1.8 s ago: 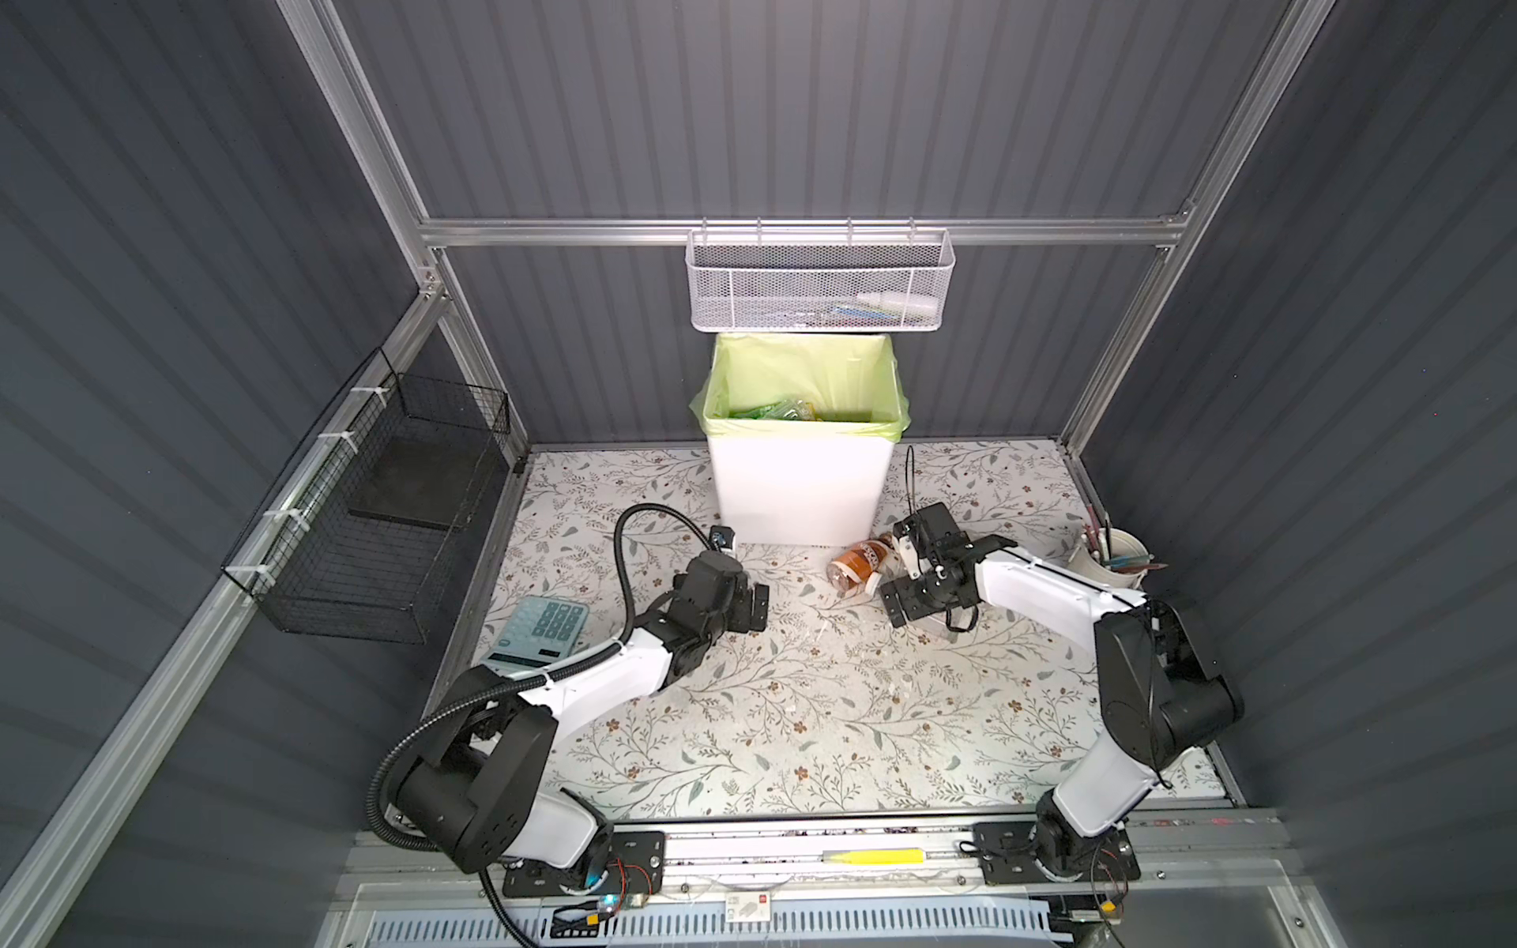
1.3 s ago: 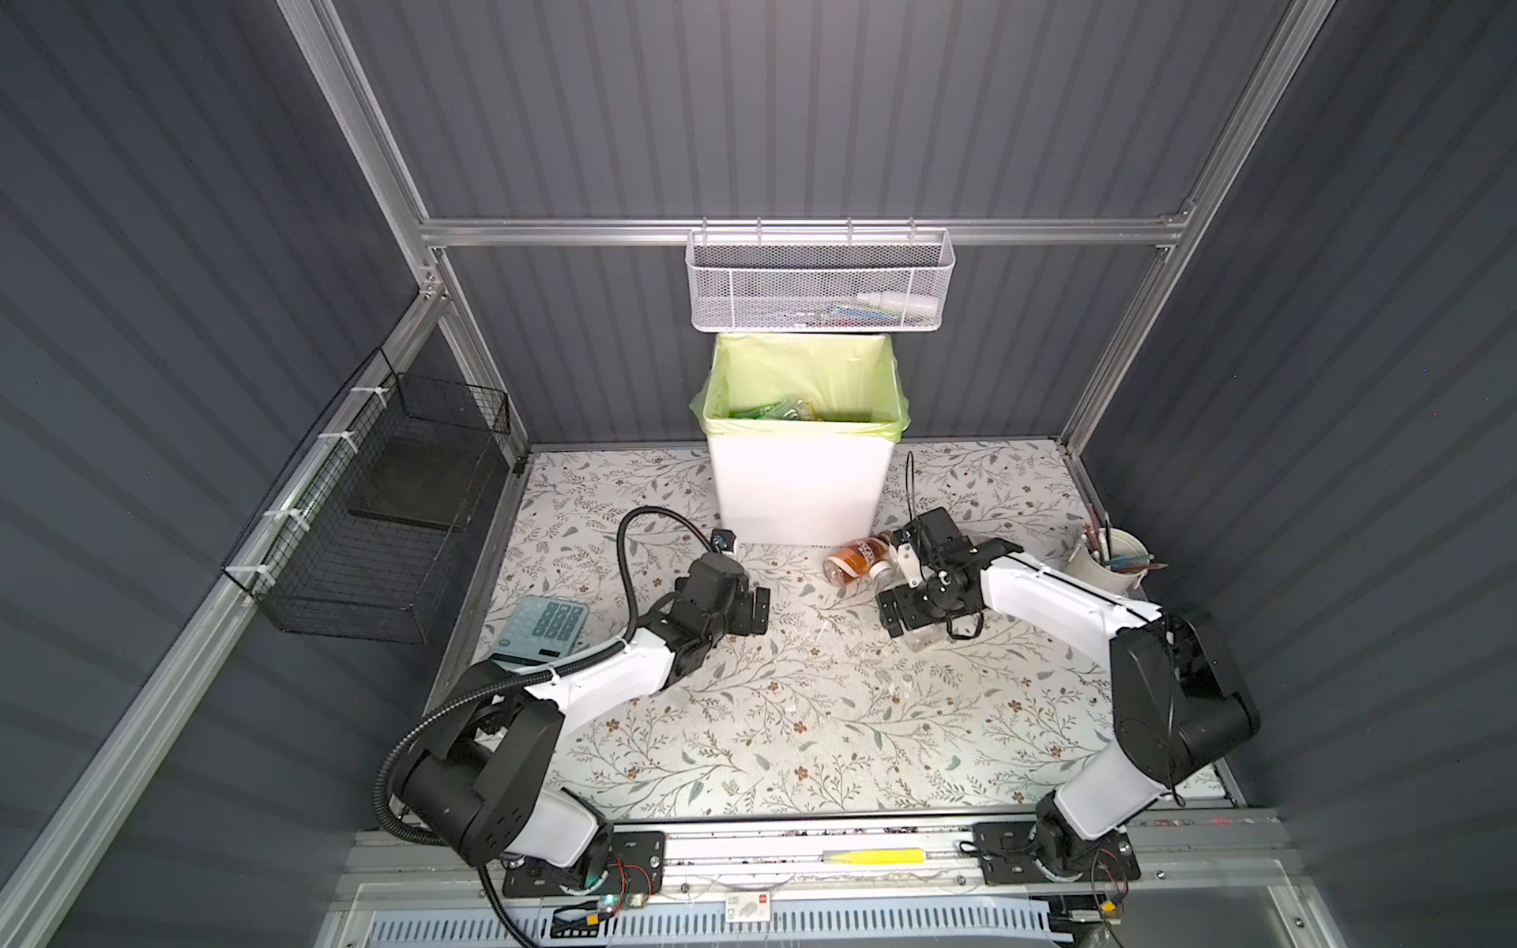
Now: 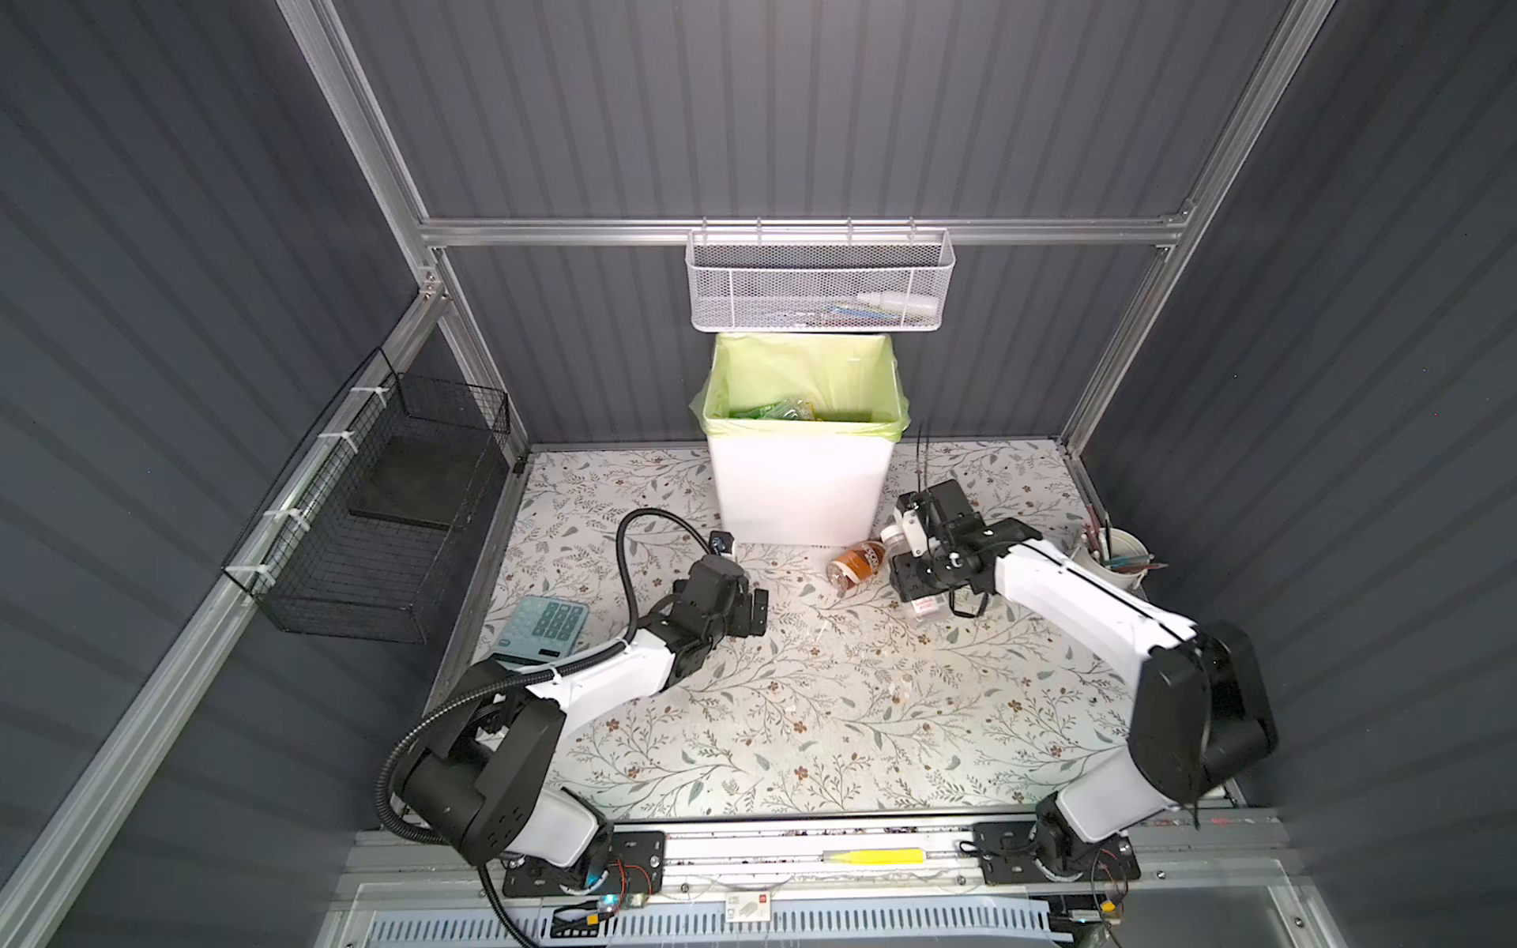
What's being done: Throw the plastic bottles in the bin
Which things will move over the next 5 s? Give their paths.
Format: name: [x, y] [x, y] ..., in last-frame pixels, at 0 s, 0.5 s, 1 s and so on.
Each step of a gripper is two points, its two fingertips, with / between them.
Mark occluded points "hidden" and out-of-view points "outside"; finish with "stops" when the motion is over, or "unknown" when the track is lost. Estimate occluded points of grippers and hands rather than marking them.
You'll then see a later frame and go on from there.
white-label bottle: [910, 569] [864, 488] [818, 407] [797, 410] [794, 415] [794, 415] hidden hidden hidden hidden hidden
brown bottle: [860, 562] [863, 562] [865, 562] [865, 562] [865, 562] hidden hidden hidden [834, 339] [796, 374] [772, 396]
robot's left gripper: [707, 590]/[762, 597] [706, 591]/[761, 598] [713, 589]/[767, 597] [729, 585]/[783, 597] [826, 553]/[871, 588] [842, 549]/[880, 588] [846, 562]/[868, 588] [842, 552]/[862, 573] [797, 384]/[837, 405] [761, 367]/[818, 391] [704, 344]/[780, 365]
robot's right gripper: [893, 582]/[926, 572] [985, 342]/[1038, 327] [817, 325]/[873, 311] [929, 338]/[1002, 330] [976, 516]/[1036, 531] [986, 546]/[1042, 567] stops

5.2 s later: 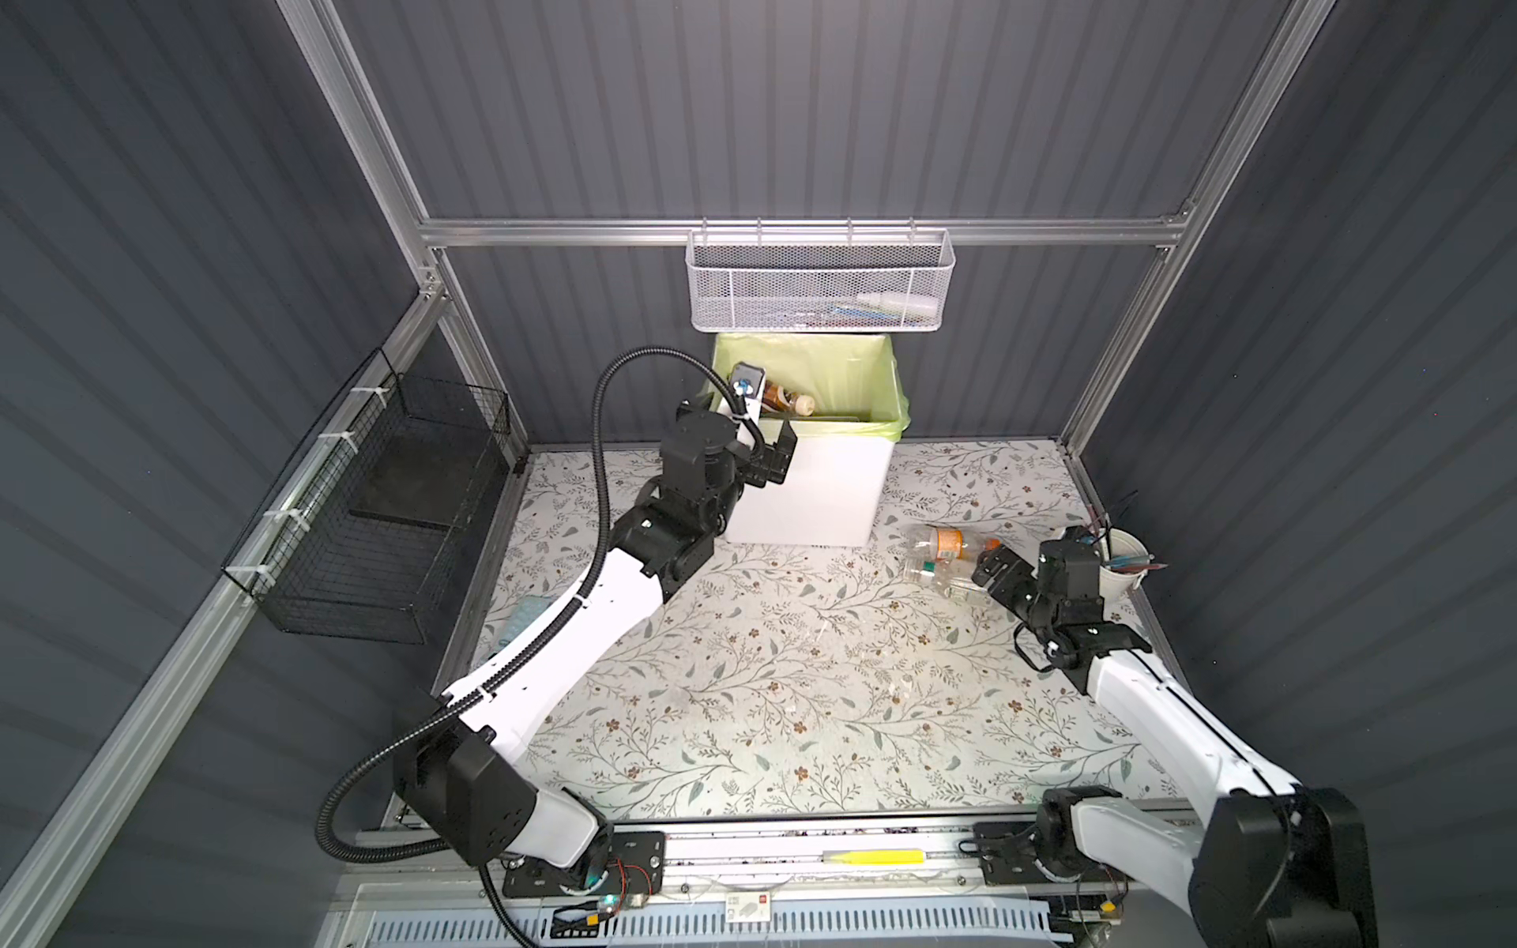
clear bottle with green band: [960, 576] [960, 576] [960, 576] [960, 576] [958, 575] [949, 570] [940, 562] [933, 542] [974, 455] [1038, 294] [810, 378]
robot's left gripper: [717, 397]/[784, 419] [698, 468]/[763, 484] [694, 493]/[757, 507] [697, 498]/[759, 512] [699, 501]/[760, 515] [700, 503]/[761, 516] [699, 511]/[759, 524] [698, 513]/[759, 526] [695, 523]/[755, 534] [693, 556]/[750, 565] [693, 561]/[750, 569]
robot's right gripper: [982, 557]/[1028, 591] [969, 557]/[1009, 596] [964, 561]/[1005, 598] [953, 583]/[986, 610] [959, 572]/[1006, 600] [938, 569]/[994, 566] [928, 604]/[972, 590] [921, 602]/[947, 590] [945, 517]/[978, 505] [1001, 289]/[1043, 279] [812, 364]/[866, 348]

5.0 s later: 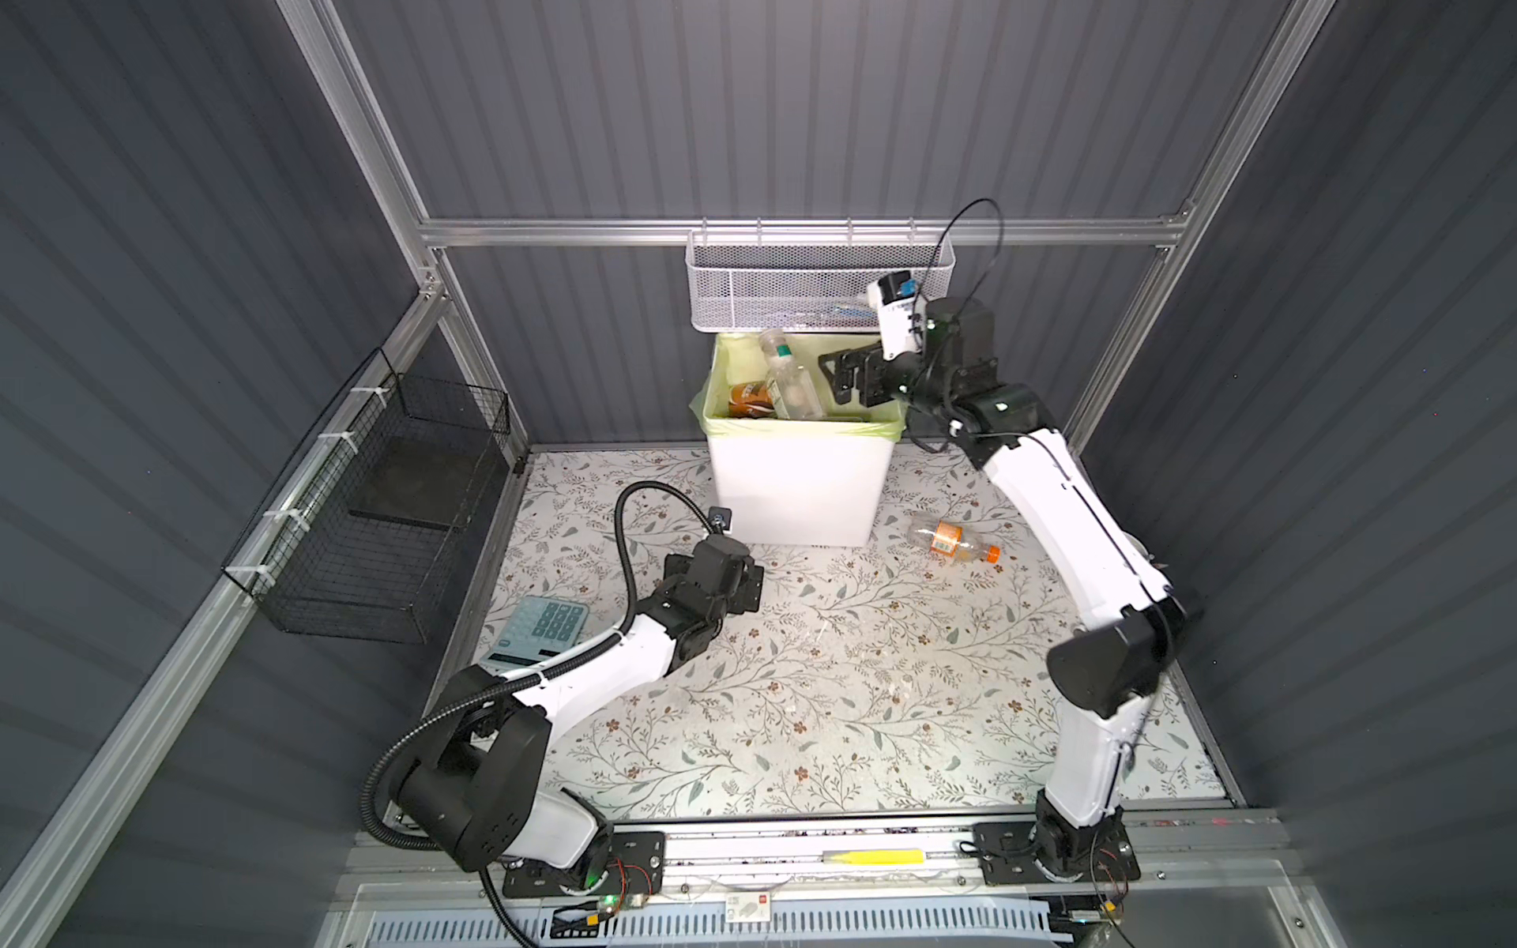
clear bottle with green band: [794, 384] [766, 405] stops
clear bottle with orange cap: [955, 543] [955, 543] [955, 543] [954, 551] [953, 558] [984, 494] [1082, 292] [937, 310] [785, 404] stops
robot's left gripper: [693, 561]/[750, 569] [694, 562]/[751, 569] [693, 568]/[750, 576] [694, 572]/[750, 580] [693, 575]/[749, 583] [693, 575]/[749, 583] [686, 579]/[743, 584] [685, 580]/[741, 585] [680, 583]/[737, 587] [616, 571]/[678, 562] [562, 580]/[622, 564]
robot's right gripper: [819, 359]/[875, 344] [948, 385]/[1015, 380] [942, 527]/[992, 505] [925, 549]/[962, 521] [927, 561]/[949, 543] [938, 510]/[961, 497] [1051, 293]/[1096, 286] [796, 339]/[849, 319] [914, 328]/[989, 305] [977, 524]/[1041, 521] [989, 561]/[1048, 566]

